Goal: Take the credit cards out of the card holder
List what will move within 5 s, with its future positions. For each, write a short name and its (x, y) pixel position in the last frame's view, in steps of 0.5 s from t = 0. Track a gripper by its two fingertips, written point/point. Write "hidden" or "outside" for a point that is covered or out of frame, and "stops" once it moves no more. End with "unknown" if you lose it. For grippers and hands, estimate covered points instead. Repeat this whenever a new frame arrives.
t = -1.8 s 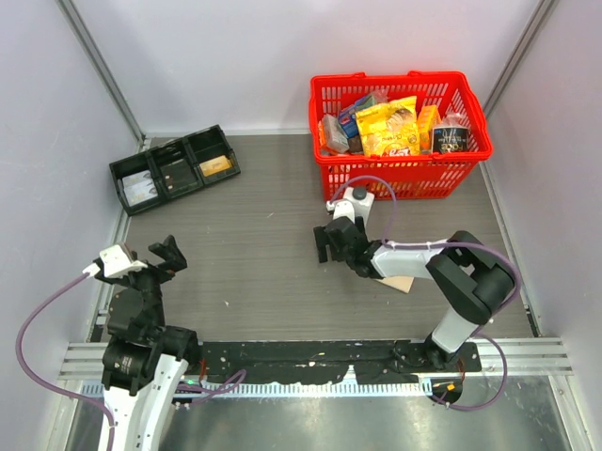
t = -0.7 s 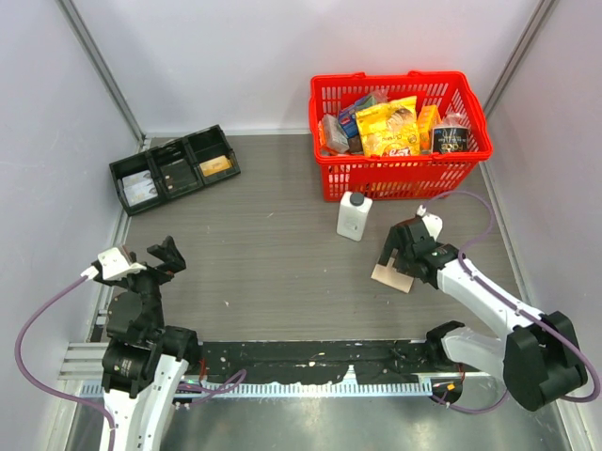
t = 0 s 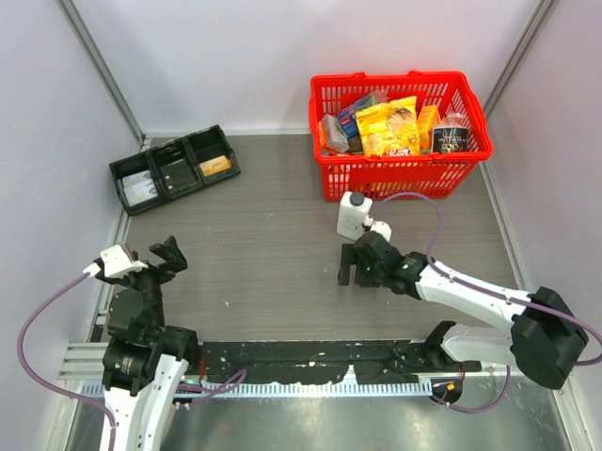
beige card holder: hidden (379, 268) (351, 267) (339, 266) (340, 264) (339, 264) (323, 272) (309, 279) (310, 279) stops
robot's left gripper: (137, 249)/(171, 235) (146, 246)/(179, 232) (186, 249)/(218, 237) (223, 264)/(249, 252) (280, 249)/(307, 248) (311, 256)/(327, 257) (313, 263)/(321, 262) (286, 278)/(302, 275) (293, 278)/(304, 274) (300, 278)/(302, 277) (301, 277)/(301, 277)
robot's right gripper: (341, 276)/(371, 277) (375, 258)/(398, 266) (347, 274)/(367, 276) (326, 280)/(349, 278) (357, 270)/(371, 276) (346, 266)/(356, 271) (331, 264)/(341, 266) (306, 273)/(326, 271) (310, 274)/(326, 270) stops

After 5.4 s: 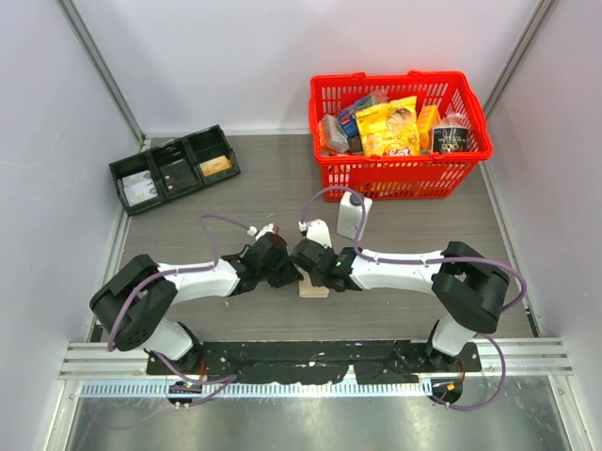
beige card holder: (313, 278) (308, 279) (306, 278) (307, 276) (307, 275) (305, 275) (304, 275) (301, 275) (294, 276) stops
robot's left gripper: (301, 277)/(301, 277) (294, 277)/(294, 277) (293, 277)/(293, 277) (294, 274)/(294, 274) (288, 261)/(313, 259) (293, 268)/(325, 271) (290, 268)/(320, 272) (289, 263)/(306, 264) (268, 271)/(273, 271) (270, 274)/(270, 274) (272, 274)/(272, 274)
robot's right gripper: (320, 272)/(321, 272) (336, 272)/(337, 271) (327, 270)/(338, 270) (328, 275)/(330, 275) (330, 276)/(330, 276) (326, 275)/(327, 276) (326, 275)/(327, 276) (327, 275)/(327, 276) (327, 275)/(327, 276) (326, 269)/(334, 270) (315, 261)/(323, 261)

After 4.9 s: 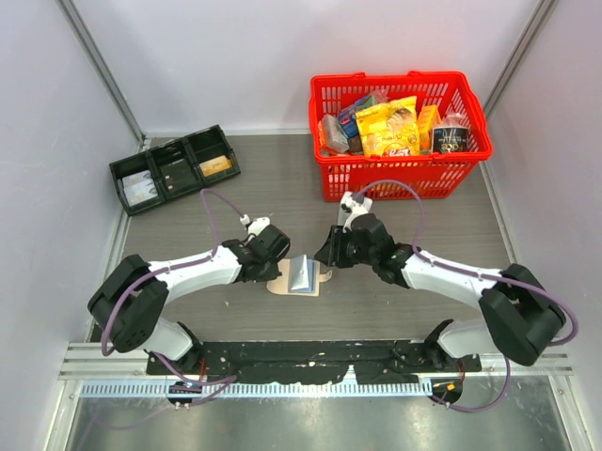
robot's left gripper: (272, 274)/(272, 274) (280, 273)/(281, 273) (266, 271)/(276, 267) (261, 268)/(270, 264) (280, 263)/(283, 262) (281, 273)/(282, 273) (278, 279)/(279, 278) (283, 277)/(283, 277) (281, 278)/(282, 278) (270, 267)/(271, 266) (267, 268)/(269, 268)
robot's right gripper: (316, 257)/(324, 257) (305, 275)/(315, 274) (281, 276)/(290, 274) (274, 282)/(284, 280) (282, 276)/(284, 276) (298, 268)/(309, 266) (303, 271)/(318, 269) (299, 274)/(312, 272) (287, 273)/(299, 271) (273, 278)/(287, 276) (271, 274)/(286, 271)

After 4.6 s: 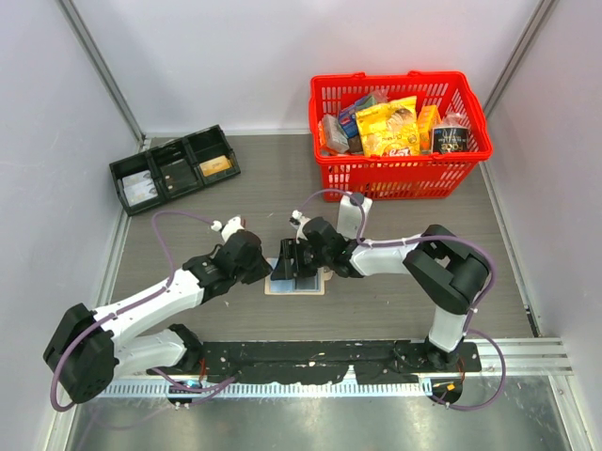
robot's left gripper: (269, 268)/(271, 267) (267, 268)/(269, 267) (281, 266)/(283, 266) (281, 279)/(281, 279) (282, 280)/(283, 279) (285, 279)/(285, 279) (287, 279)/(287, 278) (292, 276)/(294, 275) (298, 277)/(299, 276) stops
robot's right gripper: (272, 278)/(286, 276) (271, 271)/(287, 267) (291, 262)/(305, 258) (301, 271)/(318, 267) (302, 273)/(318, 269) (300, 274)/(316, 271) (298, 273)/(313, 270) (300, 269)/(318, 267) stops

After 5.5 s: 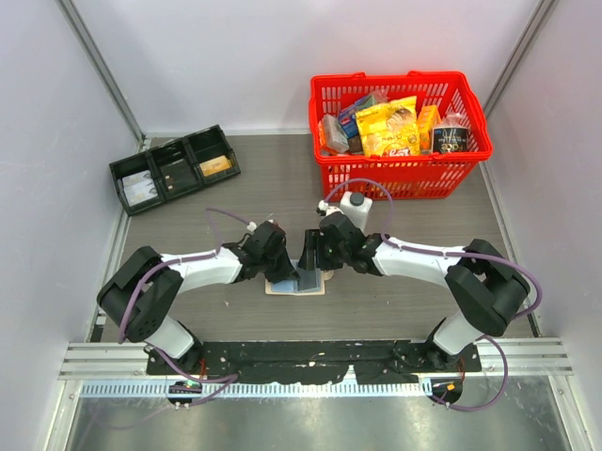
beige card holder: (294, 277) (294, 277) (294, 277) (294, 277) (293, 279) (290, 282) (289, 283) (289, 284) (301, 280) (305, 278) (307, 278)
robot's left gripper: (298, 277)/(298, 277) (298, 277)/(298, 277) (298, 277)/(298, 277) (298, 277)/(298, 277) (298, 277)/(298, 277) (293, 273)/(295, 272) (275, 273)/(280, 271) (272, 278)/(278, 275) (269, 277)/(276, 274) (272, 279)/(279, 275) (289, 277)/(290, 276)
robot's right gripper: (300, 265)/(316, 264) (299, 264)/(315, 263) (300, 263)/(316, 262) (301, 265)/(317, 264) (301, 266)/(314, 265) (294, 266)/(304, 265) (283, 271)/(291, 270) (281, 278)/(285, 277) (284, 276)/(292, 274) (296, 270)/(305, 269) (304, 269)/(313, 269)

